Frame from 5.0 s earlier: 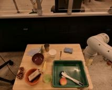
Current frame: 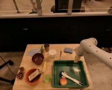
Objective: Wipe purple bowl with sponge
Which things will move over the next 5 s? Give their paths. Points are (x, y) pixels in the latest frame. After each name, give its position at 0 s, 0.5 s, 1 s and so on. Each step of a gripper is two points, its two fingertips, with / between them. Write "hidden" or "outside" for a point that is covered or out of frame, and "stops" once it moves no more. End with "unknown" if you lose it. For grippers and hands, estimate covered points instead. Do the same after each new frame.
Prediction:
robot's right gripper: (74, 62)/(73, 50) (73, 61)/(72, 50) (72, 60)/(71, 49) (72, 58)/(71, 48) (71, 58)/(70, 48) (70, 57)/(70, 48) (70, 58)/(70, 48) (69, 58)/(69, 49) (70, 58)/(70, 50) (69, 57)/(69, 48) (69, 55)/(69, 47)

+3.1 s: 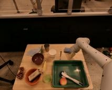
robot's right gripper: (70, 58)/(69, 48) (69, 58)/(69, 49) (70, 58)/(70, 50) (69, 56)/(69, 47) (68, 55)/(69, 46) (68, 55)/(69, 46) (68, 54)/(69, 46) (68, 55)/(69, 46) (68, 53)/(69, 48) (69, 51)/(69, 50) (69, 50)/(69, 50)

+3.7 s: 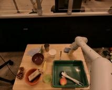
blue sponge: (68, 50) (68, 51) (67, 51) (66, 51) (66, 50) (65, 50) (64, 50) (62, 50) (59, 51) (56, 52) (53, 53)
robot's right gripper: (68, 54)/(69, 47) (68, 52)/(69, 49) (69, 51)/(69, 50) (70, 50)/(70, 50) (71, 49)/(71, 49) (69, 48)/(69, 48) (65, 49)/(65, 48) (62, 50)/(62, 49) (58, 51)/(58, 50) (54, 51)/(54, 51) (50, 51)/(50, 51)

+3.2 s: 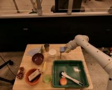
blue sponge: (64, 49) (61, 50) (57, 51) (54, 52) (51, 53) (48, 54) (45, 55) (42, 56) (39, 57) (36, 58) (34, 58)
robot's right gripper: (65, 49)/(65, 49) (61, 50)/(61, 49) (56, 51)/(56, 51) (52, 51)/(51, 51) (48, 52)/(47, 51) (43, 53)/(43, 52) (39, 56)/(38, 55) (37, 57)/(37, 56) (37, 57)/(37, 56) (36, 57)/(36, 57) (35, 57)/(35, 57)

